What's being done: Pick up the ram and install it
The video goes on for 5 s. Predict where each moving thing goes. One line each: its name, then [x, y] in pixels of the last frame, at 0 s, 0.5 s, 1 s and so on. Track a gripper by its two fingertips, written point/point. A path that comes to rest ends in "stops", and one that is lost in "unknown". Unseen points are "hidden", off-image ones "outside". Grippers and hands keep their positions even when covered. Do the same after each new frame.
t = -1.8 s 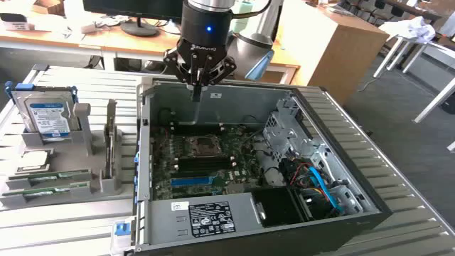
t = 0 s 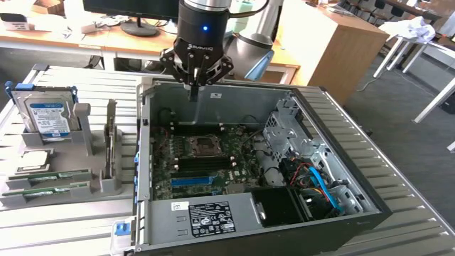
gripper: [192, 99]/[192, 99] [189, 99]/[189, 99] [188, 99]/[188, 99] [186, 99]/[186, 99] [183, 99]/[183, 99] [181, 99]/[180, 99] [178, 99]/[178, 99] [176, 99]/[176, 99] [174, 99]/[174, 99] [172, 99]/[172, 99] [170, 98]/[169, 98]

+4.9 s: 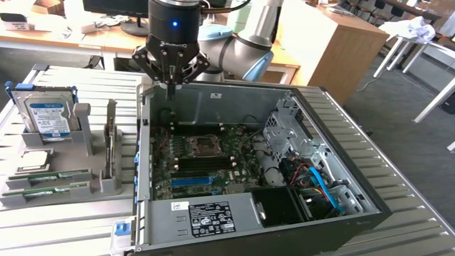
gripper: [170, 98]/[170, 98] [167, 98]/[167, 98] [164, 98]/[164, 98] [161, 98]/[161, 98] [158, 98]/[158, 98] [155, 98]/[155, 98] [152, 98]/[152, 98] [150, 98]/[149, 98] [146, 98]/[146, 98] [143, 97]/[143, 97] [140, 97]/[140, 97]

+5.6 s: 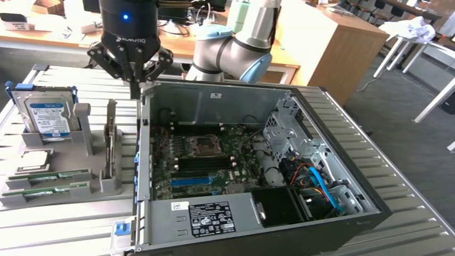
gripper: [135, 97]/[135, 97] [131, 97]/[131, 97] [128, 97]/[128, 97] [125, 97]/[125, 97] [122, 97]/[122, 97] [119, 96]/[119, 96] [115, 96]/[115, 96] [111, 96]/[111, 96] [107, 96]/[107, 96] [104, 96]/[104, 96] [101, 96]/[101, 96]

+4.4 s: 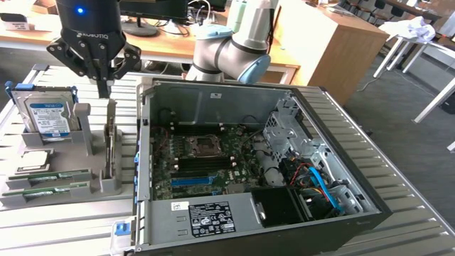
gripper: [105, 96]/[105, 96] [101, 96]/[101, 96] [98, 96]/[98, 96] [92, 95]/[92, 95] [85, 95]/[85, 95] [80, 95]/[80, 95] [78, 95]/[78, 95] [78, 95]/[78, 95] [77, 96]/[77, 96] [76, 99]/[76, 99] [76, 101]/[76, 101]

